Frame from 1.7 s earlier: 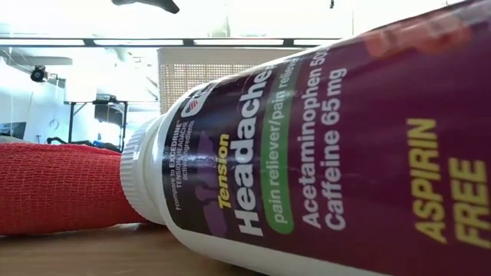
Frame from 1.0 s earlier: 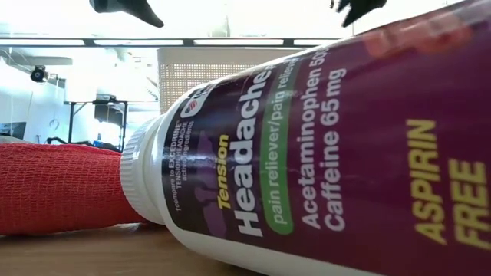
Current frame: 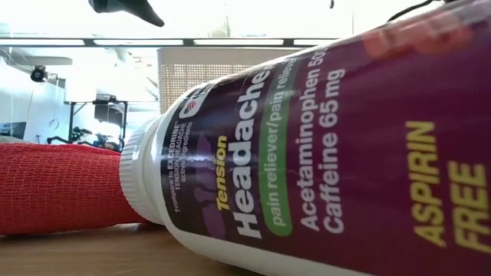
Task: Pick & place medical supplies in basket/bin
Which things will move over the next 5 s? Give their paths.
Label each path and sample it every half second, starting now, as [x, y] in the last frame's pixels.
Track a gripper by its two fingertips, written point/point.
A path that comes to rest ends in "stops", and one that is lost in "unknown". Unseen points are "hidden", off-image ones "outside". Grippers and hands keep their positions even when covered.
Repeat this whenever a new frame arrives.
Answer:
purple-labelled pill bottle: [330, 153] [287, 151] [256, 150] [272, 154] [288, 157] [279, 157] stops
red bandage roll: [86, 189] hidden hidden hidden [97, 195] stops
robot's left gripper: [163, 23]/outside [163, 23]/outside [163, 23]/outside [163, 23]/outside [163, 23]/outside [147, 13]/outside [7, 70]/outside outside outside [0, 117]/outside outside
robot's right gripper: [437, 159]/[410, 156] [423, 186]/[399, 177] [401, 179]/[392, 174] [396, 46]/[393, 60] [320, 16]/[328, 27] outside/[321, 7] [365, 19]/[361, 31] [449, 65]/[435, 90] [465, 123]/[445, 144] [458, 199]/[446, 197] [466, 161]/[464, 164]

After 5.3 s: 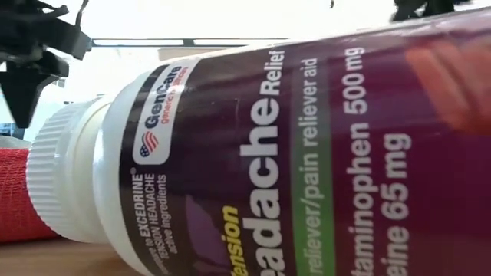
robot's left gripper: [22, 124]/outside [75, 103]/[58, 91] [133, 67]/[113, 26] [149, 134]/[87, 138] [132, 176]/[73, 187] [123, 189]/[84, 197] [81, 123]/[73, 122] outside [212, 40]/[224, 32] outside outside
robot's right gripper: [378, 34]/[385, 50] [308, 36]/[319, 50] [317, 2]/[321, 20] [359, 11]/[357, 28] [359, 9]/[358, 25] [358, 9]/[359, 26] [357, 9]/[358, 26] outside/[344, 16] outside/[360, 20] [376, 24]/[374, 49] [444, 43]/[427, 88]

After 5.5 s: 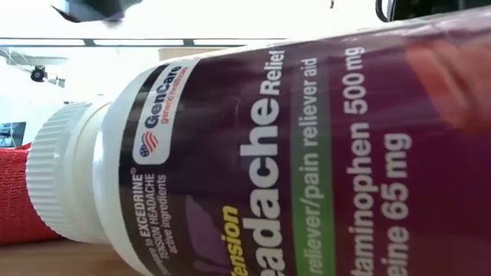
purple-labelled pill bottle: [280, 157] [280, 159] [310, 164] [316, 161] [291, 116] [222, 6] [213, 2] hidden hidden hidden hidden
robot's left gripper: [122, 22]/outside [160, 121]/[5, 117] [214, 134]/[175, 112] [206, 194]/[160, 220] [219, 192]/[167, 224] [153, 42]/[113, 7] [184, 7]/outside [193, 78]/[203, 75] [158, 42]/[156, 27] [32, 47]/outside [43, 99]/[23, 72]
robot's right gripper: [470, 33]/[445, 91] [460, 32]/[442, 90] [460, 33]/[442, 91] [453, 40]/[436, 94] [455, 57]/[442, 106] [427, 28]/[412, 81] outside/[327, 6] outside/[316, 9] [317, 5]/[321, 32] [332, 51]/[334, 74] [331, 35]/[331, 61]

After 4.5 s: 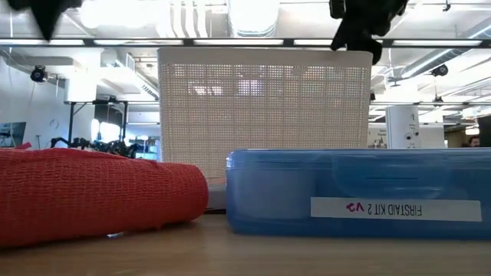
small flat medicine carton: [217, 198] [217, 198] [217, 198] [216, 198] [216, 151] [216, 86] [216, 22] hidden hidden hidden hidden
robot's left gripper: [45, 41]/[14, 16] [36, 100]/[16, 71] [132, 153]/[160, 135] [174, 187]/[213, 175] [199, 189]/[216, 187] [178, 119]/[178, 119] outside [215, 19]/[224, 17] outside [96, 43]/outside [98, 140]/[87, 120]
robot's right gripper: [331, 50]/[334, 73] [334, 40]/[334, 67] outside/[344, 21] [426, 51]/[436, 66] [448, 83]/[457, 97] [439, 84]/[447, 97] [417, 67]/[427, 83] [409, 57]/[420, 78] [410, 58]/[415, 78] [416, 67]/[414, 83] [425, 72]/[421, 86]

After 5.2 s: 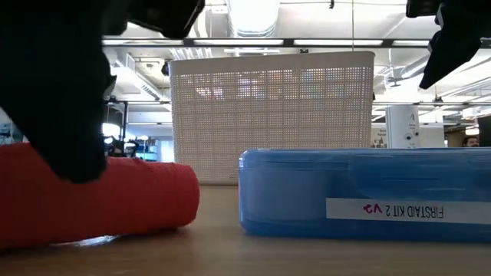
red bandage roll: [92, 195] [73, 157] [164, 102] [236, 58] hidden hidden hidden hidden hidden hidden hidden
white packet with blue logos: hidden [40, 179] [40, 179] [40, 179] [40, 179] [40, 179] [68, 177] [100, 176] [117, 176] [117, 176] [126, 176]
robot's left gripper: [94, 186]/[95, 179] [84, 179]/[83, 183] outside [225, 58]/[235, 53] [152, 19]/[155, 2] outside outside [58, 106]/[73, 89] [4, 134]/[52, 105] [101, 174]/[150, 134] [222, 221]/[273, 192]
robot's right gripper: [427, 74]/[421, 87] [427, 74]/[421, 86] [411, 69]/[410, 81] [402, 63]/[410, 81] [408, 56]/[410, 81] [428, 71]/[426, 108] [410, 71]/[413, 106] [409, 71]/[413, 106] [418, 90]/[429, 127] [437, 128]/[428, 167] [439, 152]/[428, 194]

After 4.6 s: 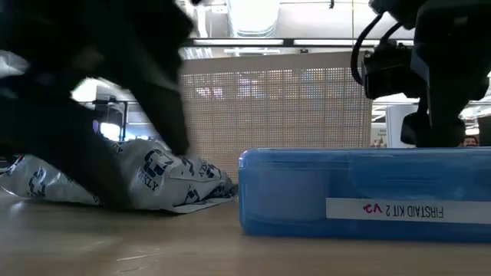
blue first aid kit box: [373, 195] [370, 187] [353, 190] [349, 192] [339, 171] [331, 152] [326, 138] [314, 75] [290, 107] [277, 130] [280, 135]
white packet with blue logos: [117, 176] [128, 176] [135, 173] [137, 172] [137, 172] [137, 172] [137, 172] [137, 172] [137, 172] [137, 172] [149, 172]
robot's left gripper: [137, 195]/[187, 157] [202, 217]/[248, 195] [144, 191]/[178, 183] [194, 140]/[233, 109] [217, 194]/[261, 166] [196, 227]/[237, 206] [200, 221]/[239, 201] [149, 54]/[172, 34] [127, 47]/[146, 42] [106, 127]/[123, 123] [105, 147]/[127, 141]
robot's right gripper: [438, 130]/[426, 172] [447, 145]/[433, 190] [475, 98]/[443, 164] [405, 129]/[407, 175] [405, 157]/[406, 212] [371, 75]/[373, 150] [363, 97]/[367, 156] outside/[343, 21] [282, 22]/[288, 39] [270, 47]/[283, 63] [278, 8]/[285, 35]

